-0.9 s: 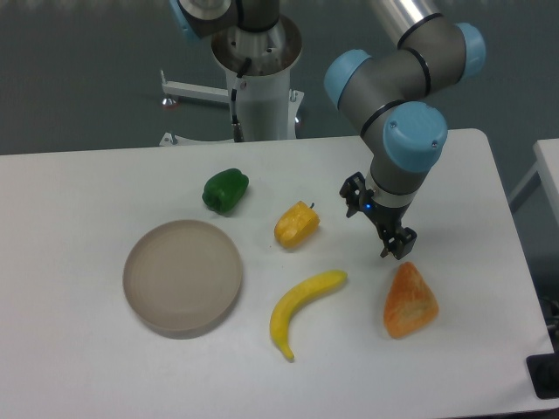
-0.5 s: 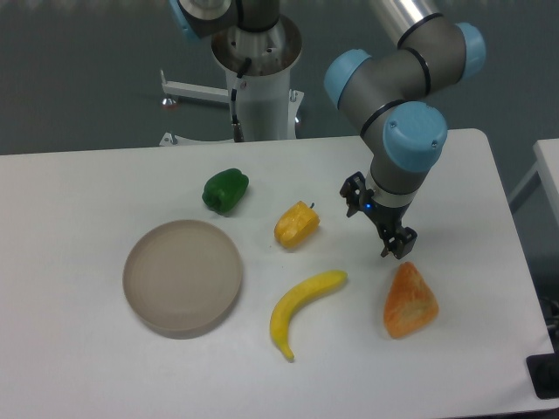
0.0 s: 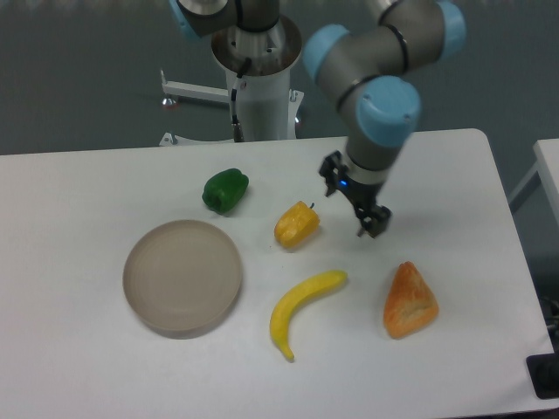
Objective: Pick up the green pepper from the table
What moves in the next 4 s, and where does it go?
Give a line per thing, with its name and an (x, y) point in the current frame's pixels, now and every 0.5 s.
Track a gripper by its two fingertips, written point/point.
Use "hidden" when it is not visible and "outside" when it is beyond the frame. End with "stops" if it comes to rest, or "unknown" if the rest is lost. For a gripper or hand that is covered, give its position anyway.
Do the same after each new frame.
green pepper: (225, 190) (225, 190) (225, 190) (225, 190) (225, 191) (225, 193) (248, 199) (296, 210) (344, 220)
gripper: (363, 231)/(333, 195) (284, 189)/(261, 153) (259, 185)/(227, 156) (250, 199)/(217, 173) (239, 203)/(207, 176) (228, 200)/(211, 185) (254, 211)/(240, 200) (318, 216)/(303, 204) (355, 227)/(345, 215)

